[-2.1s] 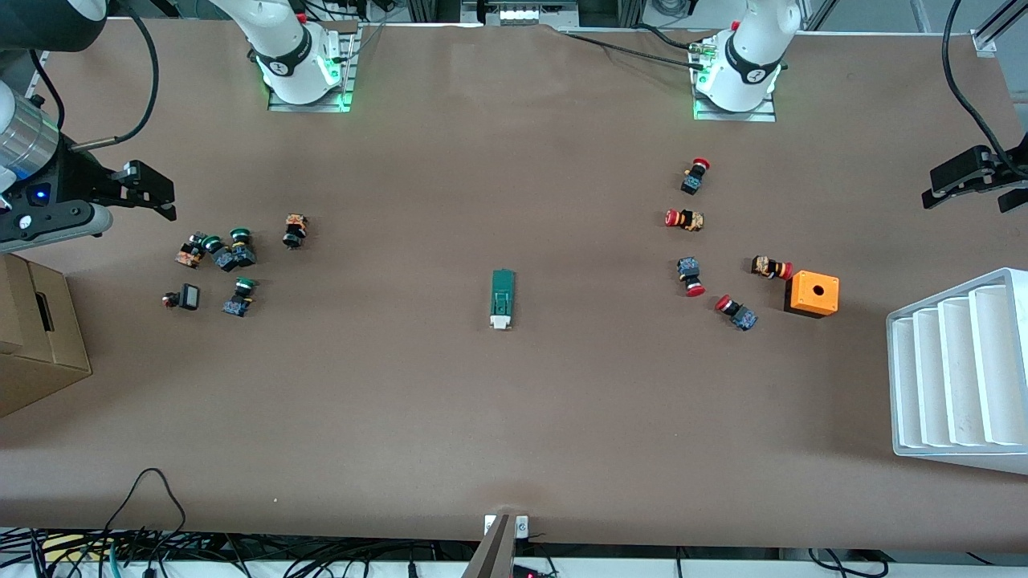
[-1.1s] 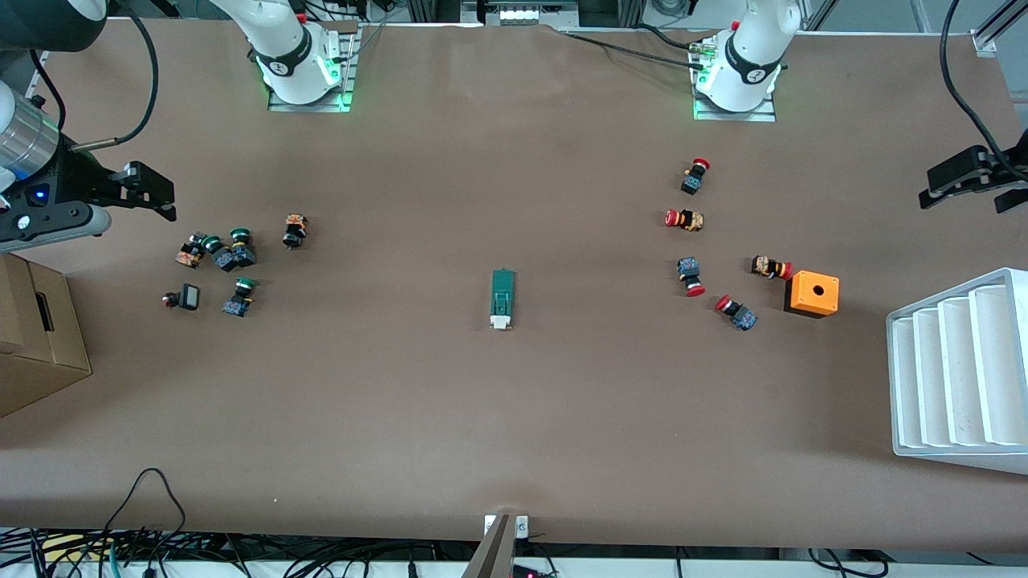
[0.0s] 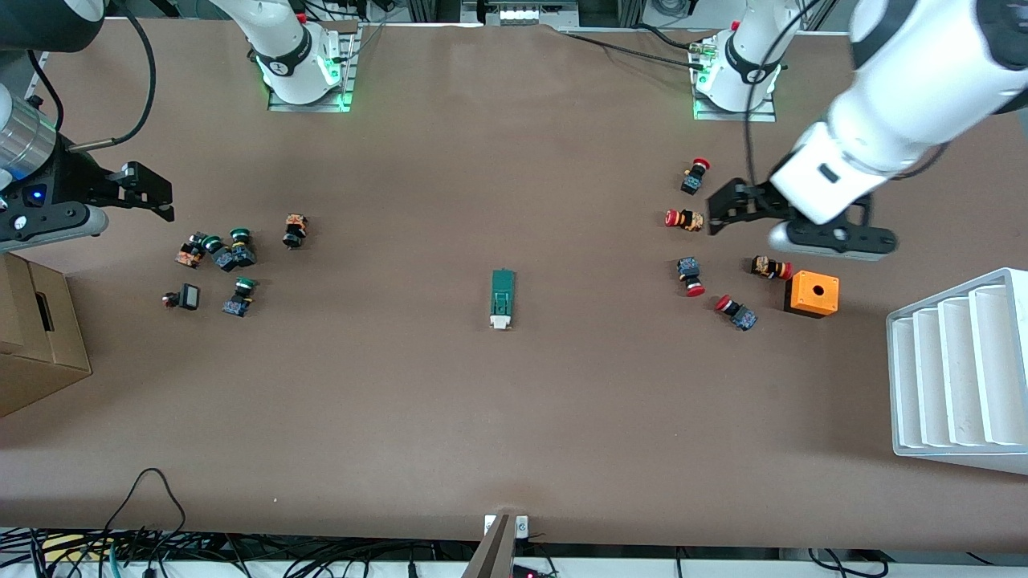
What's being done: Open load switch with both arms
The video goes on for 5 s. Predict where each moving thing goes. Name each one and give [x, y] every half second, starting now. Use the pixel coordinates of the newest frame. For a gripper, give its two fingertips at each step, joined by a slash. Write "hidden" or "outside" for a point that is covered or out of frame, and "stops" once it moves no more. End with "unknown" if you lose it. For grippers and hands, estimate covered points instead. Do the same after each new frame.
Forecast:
robot's left gripper: [708, 230]/[769, 236] [619, 243]/[674, 244] [553, 250]/[604, 246] [514, 256]/[559, 249] [497, 262]/[539, 256] [490, 265]/[531, 265] [488, 268]/[529, 270] [481, 266]/[521, 271] [477, 267]/[517, 274] [485, 279]/[525, 285] [489, 281]/[522, 287]
robot's right gripper: [105, 231]/[172, 218] [99, 231]/[166, 219] [87, 231]/[154, 220] [50, 227]/[117, 222] [23, 223]/[89, 221] [35, 236]/[98, 233] [103, 286]/[145, 301] [233, 331]/[258, 368] [340, 347]/[353, 392] [432, 343]/[439, 386] [473, 336]/[474, 376]

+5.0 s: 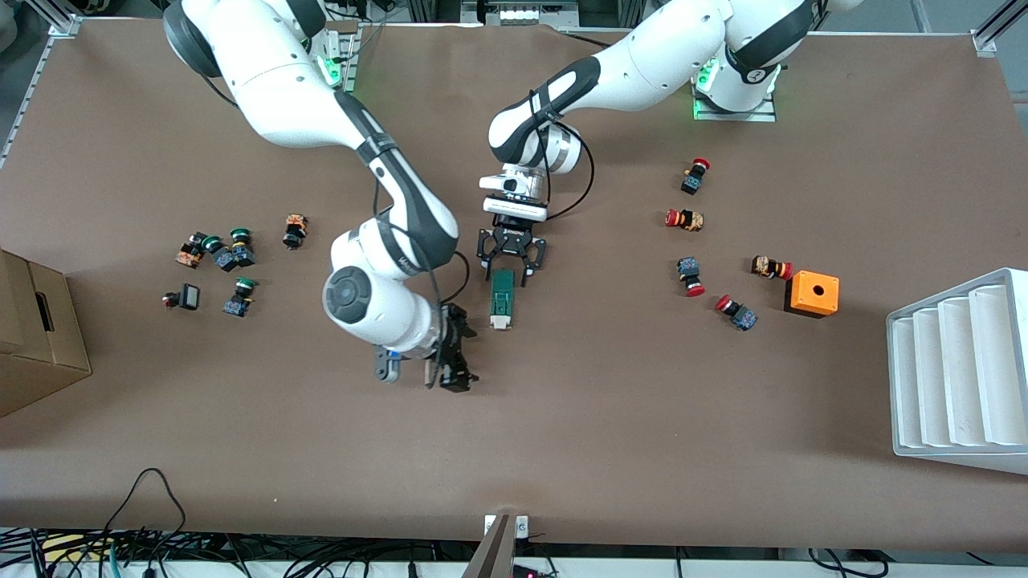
robot's right gripper: [471, 336]/[473, 377] [490, 321]/[491, 356] [491, 318]/[491, 352] [499, 315]/[499, 346] [507, 311]/[507, 339] [508, 314]/[507, 336] [507, 315]/[507, 334] [507, 315]/[507, 332] stops

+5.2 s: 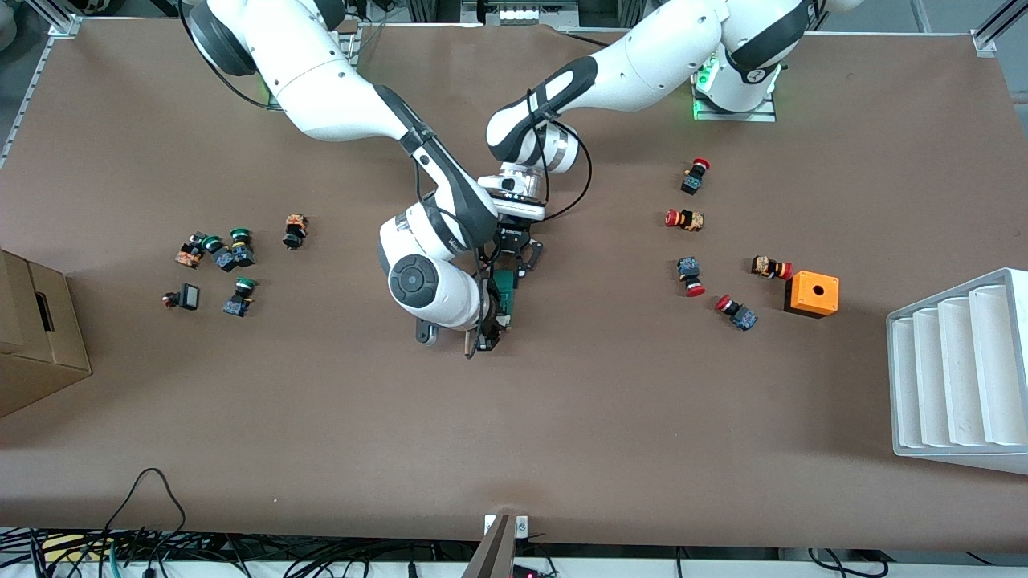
robot's right gripper: [502, 315]/[502, 327] [501, 313]/[501, 325] [502, 310]/[501, 322] [502, 306]/[502, 318] [503, 298]/[503, 310] [506, 295]/[507, 307] [504, 293]/[505, 303] [504, 290]/[505, 300] [507, 283]/[507, 292] [507, 280]/[508, 290] [507, 274]/[508, 284]

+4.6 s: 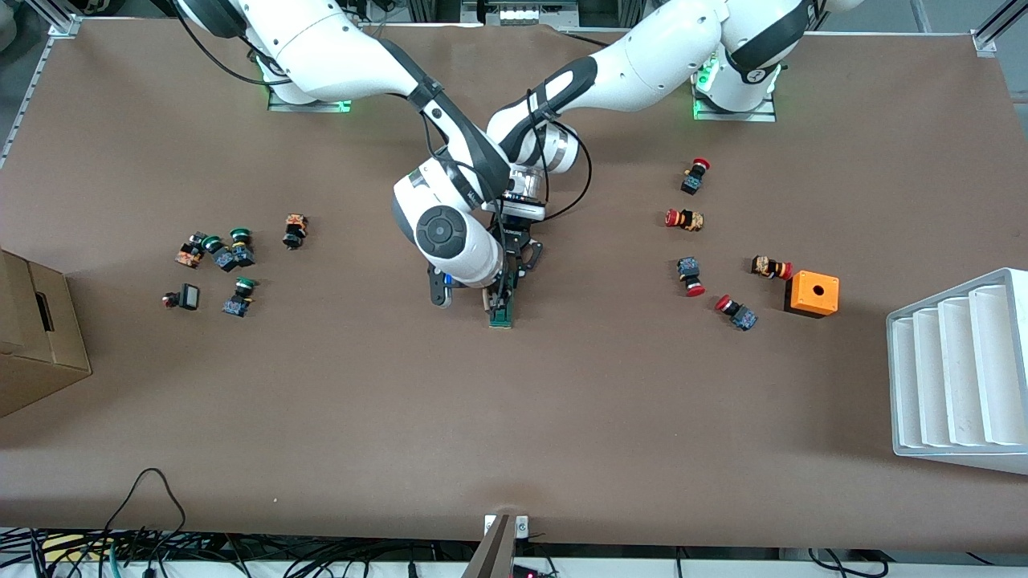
robot's left gripper: [492, 285]/[513, 288] [492, 285]/[513, 288] [492, 285]/[514, 288] [492, 285]/[514, 288] [492, 285]/[514, 288] [492, 285]/[514, 288] [492, 285]/[514, 288] [479, 284]/[520, 291] [480, 288]/[520, 295] [474, 286]/[517, 292] [487, 296]/[534, 301]
robot's right gripper: [507, 278]/[507, 288] [506, 274]/[507, 284] [505, 274]/[506, 283] [505, 272]/[506, 282] [505, 273]/[506, 282] [476, 275]/[478, 307] [334, 288]/[356, 331] [147, 243]/[193, 260] [35, 217]/[99, 213] [70, 240]/[134, 233] [58, 250]/[125, 243]

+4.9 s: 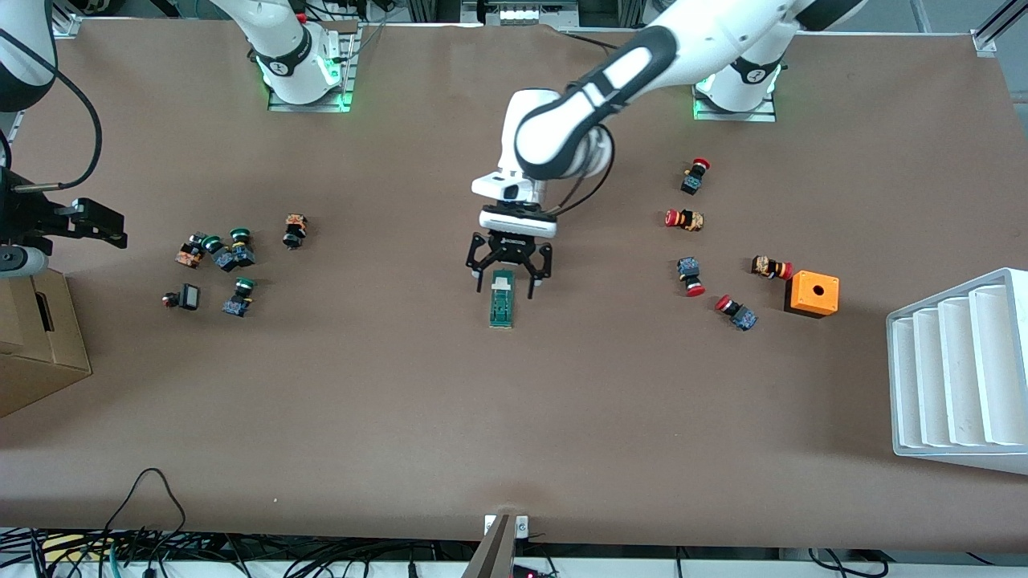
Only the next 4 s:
robot's left gripper: [481, 293]/[528, 299] [513, 301]/[562, 302] [564, 312]/[615, 308] [647, 320]/[701, 319] [744, 294]/[800, 300] [792, 262]/[851, 270] [864, 240]/[927, 244] [916, 231]/[981, 235] [904, 231]/[969, 237]
robot's right gripper: [60, 250]/[126, 243] [71, 250]/[140, 241] [93, 244]/[156, 232] stops

